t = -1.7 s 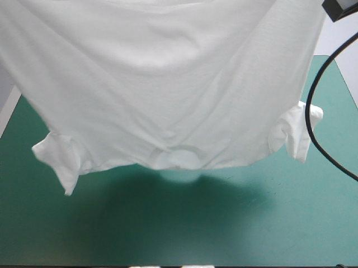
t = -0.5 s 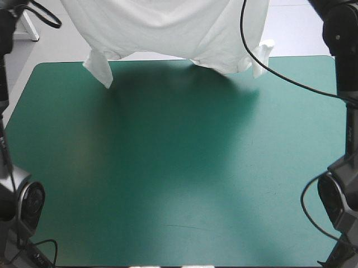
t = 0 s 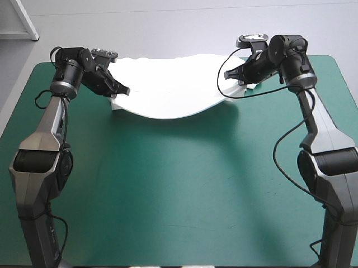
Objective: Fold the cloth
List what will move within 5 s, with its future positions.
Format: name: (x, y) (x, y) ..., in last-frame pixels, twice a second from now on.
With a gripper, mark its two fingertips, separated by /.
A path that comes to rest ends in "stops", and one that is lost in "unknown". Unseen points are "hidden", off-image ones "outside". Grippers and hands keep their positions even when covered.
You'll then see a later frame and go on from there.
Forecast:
white T-shirt: (176, 85) (179, 123) (182, 139) (182, 144) stops
left gripper: (114, 97)/(112, 98) (94, 179)/(92, 179) (88, 205)/(84, 207) (91, 193)/(86, 201) (102, 156)/(97, 172) (112, 115)/(109, 130) (123, 111)/(120, 122) (121, 115)/(119, 121) (120, 117)/(119, 120) (120, 118)/(118, 120) (115, 114)/(113, 116)
right gripper: (241, 84)/(243, 85) (266, 173)/(268, 174) (275, 203)/(280, 213) (272, 195)/(279, 215) (269, 193)/(276, 213) (269, 193)/(275, 214) (269, 185)/(275, 206) (266, 148)/(270, 167) (258, 135)/(260, 147) (249, 122)/(251, 128) (249, 110)/(251, 112)

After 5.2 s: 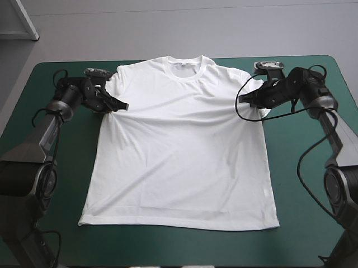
white T-shirt: (181, 146) (180, 106) (178, 67) (176, 55) (182, 87) (180, 123) (180, 152) (181, 162) stops
left gripper: (111, 111)/(109, 112) (88, 61)/(86, 62) (70, 15)/(69, 16) (83, 16)/(81, 18) (85, 80)/(83, 82) (86, 142)/(84, 143) (88, 184)/(85, 186) (95, 185)/(90, 194) (82, 157)/(75, 176) (71, 156)/(67, 177) (85, 168)/(81, 189)
right gripper: (253, 105)/(255, 107) (264, 56)/(266, 58) (271, 12)/(273, 14) (262, 12)/(263, 14) (262, 68)/(264, 69) (267, 133)/(269, 135) (266, 177)/(269, 183) (264, 169)/(269, 183) (274, 155)/(279, 174) (281, 162)/(286, 181) (284, 171)/(289, 192)

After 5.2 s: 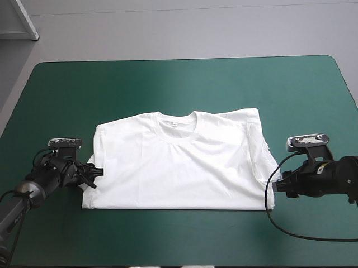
left gripper: (89, 166)/(84, 187) (80, 175)/(78, 181) (91, 174)/(89, 181) (105, 170)/(102, 183) (118, 166)/(114, 184) (98, 146)/(93, 164) (85, 150)/(81, 170) (82, 153)/(78, 174) (82, 154)/(78, 175) (82, 157)/(79, 178) (85, 166)/(80, 186)
right gripper: (288, 175)/(293, 197) (288, 171)/(292, 193) (287, 169)/(291, 190) (286, 166)/(291, 188) (285, 164)/(290, 185) (287, 162)/(291, 182) (268, 157)/(272, 173) (267, 165)/(269, 171) (266, 162)/(268, 165) (247, 164)/(250, 169) (255, 175)/(260, 187)

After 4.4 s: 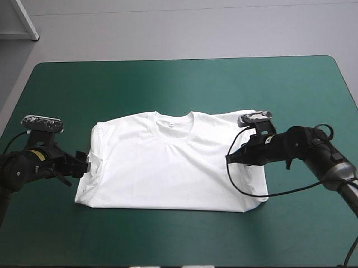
white T-shirt: (176, 162) (176, 162) (176, 162) (176, 162) (176, 162) (176, 162) (176, 160) (175, 161) (178, 148) (179, 138) (179, 131)
left gripper: (82, 155)/(78, 176) (85, 164)/(80, 184) (88, 173)/(82, 192) (92, 180)/(85, 198) (98, 185)/(92, 199) (92, 195)/(89, 198) (92, 195)/(89, 198) (88, 194)/(85, 197) (86, 164)/(83, 166) (94, 137)/(91, 139) (106, 113)/(103, 116)
right gripper: (246, 162)/(248, 165) (253, 173)/(258, 183) (261, 183)/(268, 201) (264, 190)/(272, 213) (259, 191)/(268, 212) (245, 201)/(252, 209) (250, 203)/(253, 205) (253, 201)/(256, 203) (252, 164)/(255, 166) (243, 133)/(246, 135) (240, 106)/(242, 110)

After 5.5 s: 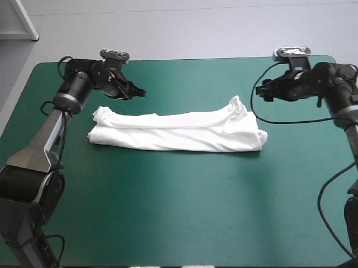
white T-shirt: (179, 131) (179, 131) (179, 131) (176, 131) (172, 129) (165, 124) (162, 121) (157, 122) (144, 123) (131, 125) (123, 127)
left gripper: (130, 85)/(126, 100) (169, 122)/(166, 125) (169, 131)/(167, 133) (169, 132)/(167, 133) (169, 132)/(167, 133) (169, 132)/(167, 133) (169, 128)/(166, 129) (146, 125)/(143, 127) (93, 133)/(90, 135) (51, 143)/(48, 145) (48, 158)/(46, 160)
right gripper: (267, 83)/(269, 100) (276, 114)/(277, 132) (259, 126)/(258, 139) (244, 131)/(244, 139) (231, 129)/(232, 133) (219, 104)/(220, 108) (205, 98)/(206, 101) (187, 104)/(188, 107) (146, 111)/(147, 115) (111, 115)/(112, 120) (106, 106)/(107, 117)

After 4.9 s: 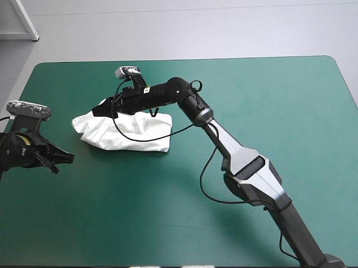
white T-shirt: (123, 127) (123, 127) (123, 127) (123, 127) (127, 123) (207, 99) (264, 88) (268, 89) stops
left gripper: (48, 159)/(45, 161) (50, 157)/(47, 159) (51, 155)/(48, 157) (51, 155)/(48, 157) (51, 155)/(48, 157) (51, 155)/(48, 157) (51, 155)/(49, 157) (54, 135)/(50, 153) (55, 126)/(51, 147) (65, 134)/(59, 156) (75, 144)/(67, 165)
right gripper: (99, 105)/(100, 116) (138, 111)/(139, 124) (168, 117)/(168, 132) (158, 128)/(157, 138) (165, 125)/(166, 129) (240, 102)/(242, 105) (297, 91)/(299, 95) (302, 68)/(297, 77) (307, 52)/(304, 66) (295, 97)/(297, 114) (282, 145)/(289, 165)

